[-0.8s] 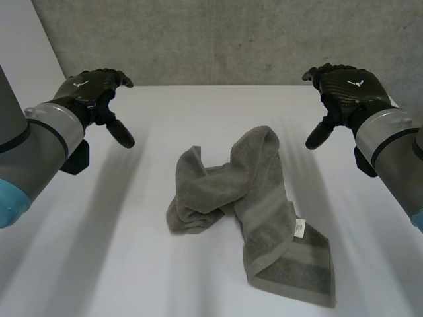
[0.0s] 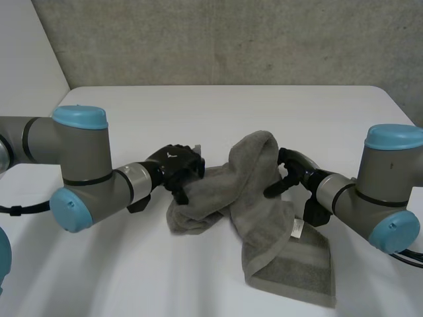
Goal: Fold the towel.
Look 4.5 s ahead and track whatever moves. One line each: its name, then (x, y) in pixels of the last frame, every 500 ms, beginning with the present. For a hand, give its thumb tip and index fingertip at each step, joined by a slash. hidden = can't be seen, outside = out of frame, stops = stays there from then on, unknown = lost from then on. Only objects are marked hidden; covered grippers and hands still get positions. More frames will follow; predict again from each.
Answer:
gray towel: (254, 215) (253, 214) (228, 43) (217, 123) (210, 172) (210, 173) (212, 176) (209, 173) (204, 171) (202, 177)
left robot hand: (184, 201)/(202, 176) (160, 187)/(168, 171) (108, 20)/(118, 9) (120, 137)/(131, 122) (123, 205)/(136, 187) (111, 203)/(122, 188) (95, 209)/(103, 196) (79, 209)/(87, 195) (68, 192)/(75, 178) (68, 179)/(75, 164)
right robot hand: (266, 193)/(276, 162) (294, 181)/(286, 162) (327, 21)/(318, 5) (311, 138)/(297, 123) (303, 209)/(286, 194) (314, 214)/(298, 200) (330, 221)/(316, 208) (341, 206)/(328, 192) (361, 163)/(350, 150) (375, 134)/(364, 122)

